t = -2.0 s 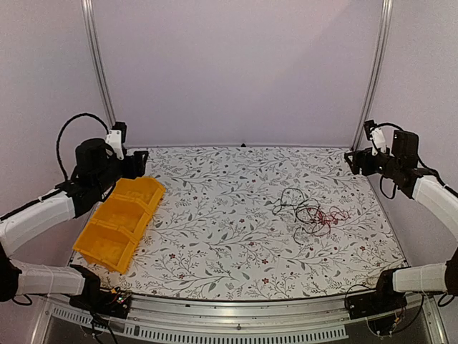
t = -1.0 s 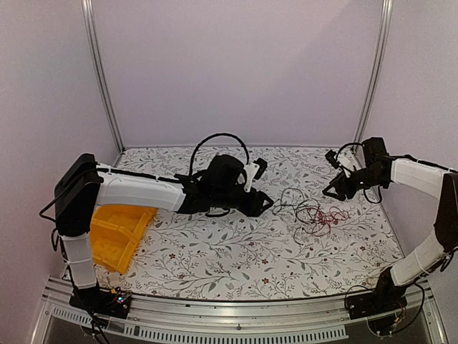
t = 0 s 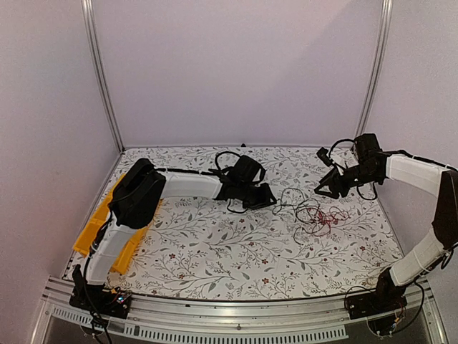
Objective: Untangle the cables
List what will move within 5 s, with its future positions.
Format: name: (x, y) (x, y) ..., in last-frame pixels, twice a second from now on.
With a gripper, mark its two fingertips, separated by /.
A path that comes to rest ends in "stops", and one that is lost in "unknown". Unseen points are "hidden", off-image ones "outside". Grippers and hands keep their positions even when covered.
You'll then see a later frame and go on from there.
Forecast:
green cable: (292, 203) (288, 197) (284, 191) (284, 187) (269, 180) (257, 170) (251, 178) (243, 197) (259, 184) (259, 180) (264, 183)
black cable: (309, 219) (309, 219) (309, 219) (309, 219) (309, 219) (309, 219) (309, 219) (304, 219) (287, 223) (283, 224) (283, 224)
red cable: (326, 218) (326, 218) (326, 218) (326, 218) (326, 218) (326, 218) (326, 218) (323, 220) (303, 230) (298, 232) (298, 232)
robot's left gripper: (269, 203)/(275, 201) (273, 200)/(273, 200) (270, 178)/(270, 178) (264, 177)/(264, 177) (217, 128)/(218, 128) (182, 101)/(182, 101) (183, 122)/(183, 122) (195, 185)/(210, 191) (207, 167)/(220, 172) (236, 168)/(246, 174) (251, 169)/(256, 172)
robot's right gripper: (315, 191)/(320, 183) (314, 192)/(319, 184) (288, 198)/(293, 182) (272, 196)/(272, 196) (280, 190)/(281, 189) (292, 195)/(294, 192) (294, 195)/(294, 195) (276, 203)/(276, 202) (271, 159)/(271, 159) (271, 165)/(271, 165) (272, 170)/(272, 170)

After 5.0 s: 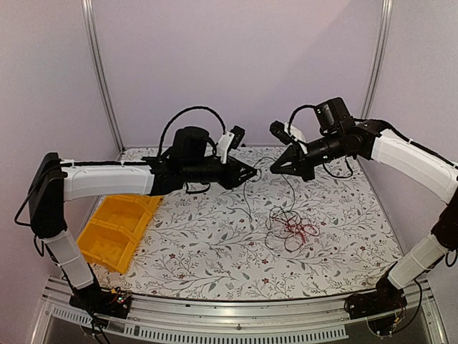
green cable: (264, 183) (264, 184) (255, 182) (218, 141) (202, 128) (240, 177) (266, 202) (263, 197) (267, 197) (267, 197) (269, 206)
black cable: (283, 224) (283, 224) (283, 225) (285, 224) (295, 216) (299, 213) stops
red cable: (298, 232) (298, 232) (299, 232) (303, 231) (311, 224) stops
robot's left gripper: (251, 170)/(256, 173) (254, 175)/(256, 176) (246, 162)/(246, 162) (214, 118)/(215, 118) (181, 84)/(182, 84) (233, 155)/(234, 156) (257, 177)/(257, 178) (268, 174)/(268, 175) (271, 177)/(272, 177) (272, 179)/(273, 179) (269, 180)/(273, 184)
robot's right gripper: (272, 170)/(272, 170) (272, 170)/(272, 170) (271, 216)/(276, 201) (272, 224)/(274, 220) (288, 213)/(295, 205) (290, 165)/(294, 156) (277, 175)/(277, 169) (273, 180)/(272, 174) (271, 177)/(270, 174) (272, 176)/(271, 174) (274, 174)/(273, 172)

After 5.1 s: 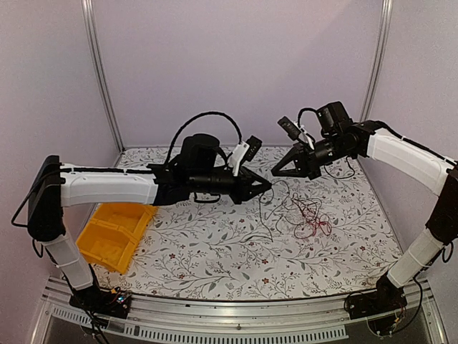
green cable: (269, 209) (258, 247) (253, 248) (255, 248) (264, 234) (272, 219) (272, 218) (274, 216) (272, 199) (274, 180) (267, 188)
robot's left gripper: (268, 184)/(271, 187) (261, 191)/(267, 196) (215, 252)/(226, 257) (228, 258)/(234, 262) (242, 241)/(242, 241) (257, 208)/(258, 208) (260, 206)/(261, 207) (253, 199)/(265, 202) (226, 192)/(241, 193) (187, 195)/(200, 195) (206, 164)/(218, 169)
robot's right gripper: (274, 173)/(273, 173) (276, 184)/(276, 182) (278, 227)/(278, 220) (275, 227)/(275, 221) (273, 222)/(273, 216) (263, 211)/(264, 206) (263, 210)/(263, 210) (269, 209)/(269, 208) (271, 195)/(271, 194) (287, 154)/(287, 154) (281, 159)/(281, 159)

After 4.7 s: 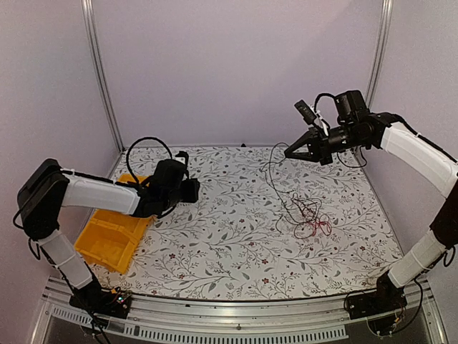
green cable: (280, 181) (261, 191) (256, 199) (252, 204) (252, 205) (254, 205) (256, 204) (190, 166) (133, 153) (130, 159) (130, 167)
robot's left gripper: (186, 184)/(199, 185) (226, 157)/(235, 165) (249, 176)/(253, 183) (252, 179)/(254, 182) (247, 176)/(248, 177) (244, 175)/(251, 186) (249, 179)/(250, 179) (180, 132)/(180, 133) (119, 126)/(119, 126) (113, 135)/(113, 135) (117, 149)/(118, 149)
robot's right gripper: (286, 154)/(286, 154) (275, 165)/(275, 164) (264, 176)/(264, 176) (262, 178)/(262, 178) (263, 179)/(262, 178) (263, 180)/(263, 179) (266, 183)/(265, 176) (309, 195)/(310, 189) (306, 202)/(308, 196) (306, 204)/(308, 198) (306, 206)/(308, 201)

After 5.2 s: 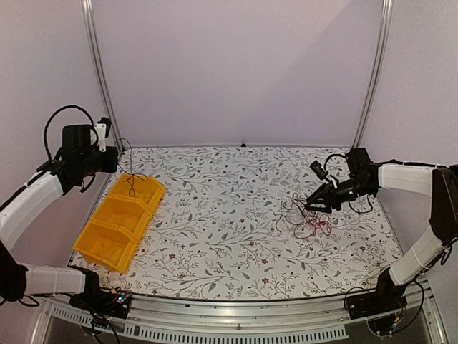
green cable: (130, 171) (130, 179) (134, 184) (136, 188) (138, 189) (137, 191) (137, 191) (137, 191) hidden hidden hidden
robot's left gripper: (116, 154)/(116, 154) (113, 164)/(113, 164) (117, 177)/(117, 177) (123, 185)/(124, 184) (120, 187)/(121, 187) (125, 195)/(126, 195) (127, 195)/(128, 195) (105, 176)/(119, 175) (166, 173)/(178, 178) (251, 211)/(258, 216) (275, 219)/(280, 223)
robot's right gripper: (306, 207)/(307, 202) (305, 210)/(307, 204) (306, 211)/(307, 205) (307, 214)/(308, 208) (307, 214)/(308, 208) (307, 214)/(308, 208) (307, 215)/(309, 209) (310, 199)/(314, 192) (310, 189)/(314, 182) (305, 203)/(309, 196) (307, 204)/(310, 197)

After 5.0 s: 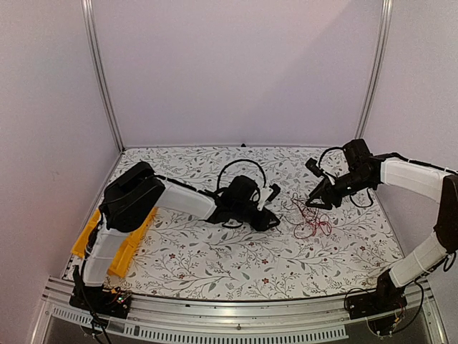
black cable: (299, 213) (298, 214) (294, 207) (287, 203) (257, 138) (262, 149) (229, 129) (183, 167) (189, 168) (182, 146) (175, 132)
robot's left gripper: (273, 219)/(279, 224) (272, 222)/(273, 222) (263, 198)/(263, 198) (264, 183)/(264, 183) (211, 37)/(212, 37) (220, 53)/(221, 53) (136, 10)/(137, 10) (161, 61)/(162, 61) (138, 85)/(138, 85) (145, 72)/(146, 72) (143, 56)/(143, 56)
robot's right gripper: (307, 204)/(310, 197) (305, 204)/(308, 196) (276, 202)/(280, 188) (269, 214)/(269, 213) (277, 218)/(278, 218) (289, 210)/(290, 209) (307, 199)/(309, 198) (305, 198)/(310, 196) (309, 175)/(315, 168) (313, 204)/(317, 196) (311, 206)/(316, 197)

